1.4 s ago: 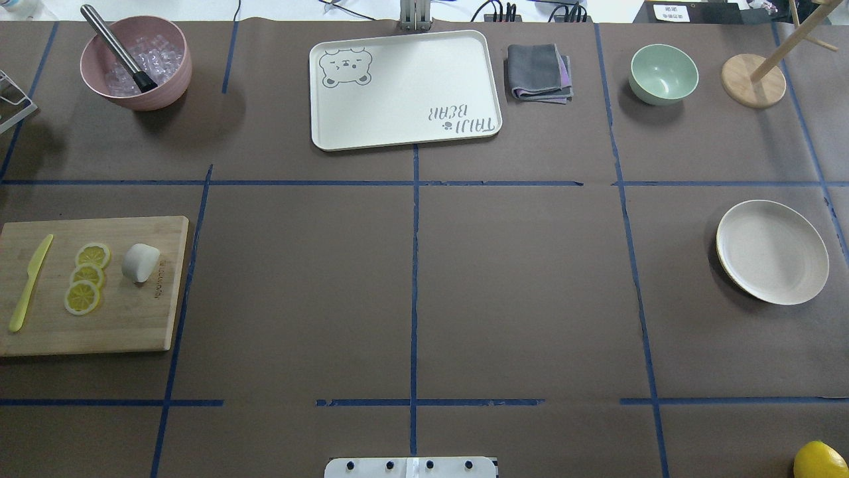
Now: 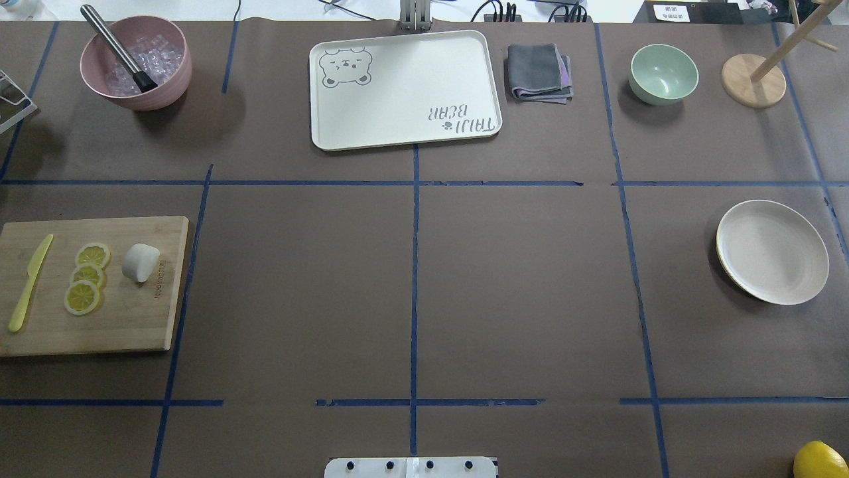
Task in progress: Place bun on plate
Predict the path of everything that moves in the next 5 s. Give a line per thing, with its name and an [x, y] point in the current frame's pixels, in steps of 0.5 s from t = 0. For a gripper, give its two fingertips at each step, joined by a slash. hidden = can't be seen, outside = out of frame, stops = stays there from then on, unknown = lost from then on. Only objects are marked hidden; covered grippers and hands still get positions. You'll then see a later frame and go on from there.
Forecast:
round cream plate: [772, 252] [772, 252] [772, 252] [772, 252] [754, 246] [705, 231] [575, 214] [453, 247] [427, 263] [423, 262] [420, 262]
robot's right gripper: outside outside [813, 241]/outside [798, 252]/[834, 257] [805, 255]/[816, 256] [767, 233]/[769, 233] [615, 225]/[617, 226] [501, 261]/[503, 262] [478, 274]/[480, 275] [471, 273]/[473, 274] [465, 257]/[487, 266]

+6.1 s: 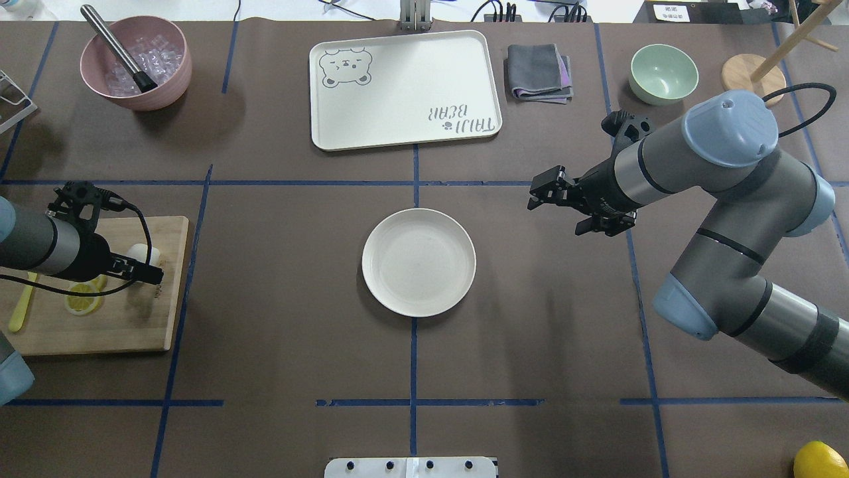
white bun: [141, 263] [141, 263] [145, 261] [151, 258] [209, 239] [328, 271] [392, 277] hidden hidden [417, 272] [417, 272]
robot's left gripper: [109, 269]/[155, 281] [122, 263]/[166, 275] [123, 260]/[162, 270] [143, 261]/[155, 264] [202, 236]/[210, 237] [329, 268]/[339, 267] [399, 273]/[409, 272] [409, 266]/[418, 266] [410, 272]/[423, 271] [402, 265]/[436, 264] [347, 246]/[402, 245]
robot's right gripper: [532, 206]/[575, 229] [533, 206]/[576, 229] [534, 206]/[577, 229] [535, 207]/[578, 230] [602, 206]/[646, 227] [718, 202]/[764, 215] [744, 209]/[790, 220] stops

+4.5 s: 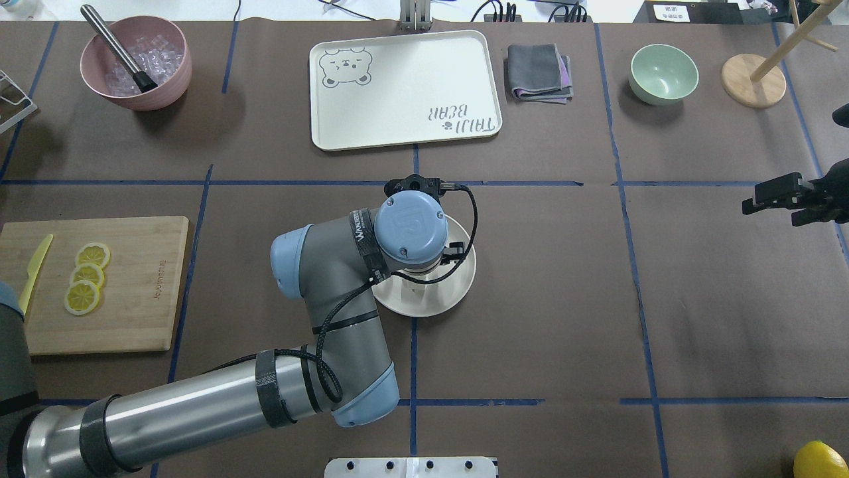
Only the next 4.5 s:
robot's left gripper: [400, 263]/[438, 262] [338, 244]/[393, 244] [201, 217]/[261, 226] [37, 173]/[94, 191] outside outside outside outside outside outside
robot's right gripper: [745, 209]/[791, 220] [744, 209]/[790, 220] [768, 195]/[814, 208] [835, 188]/outside outside outside outside outside stops

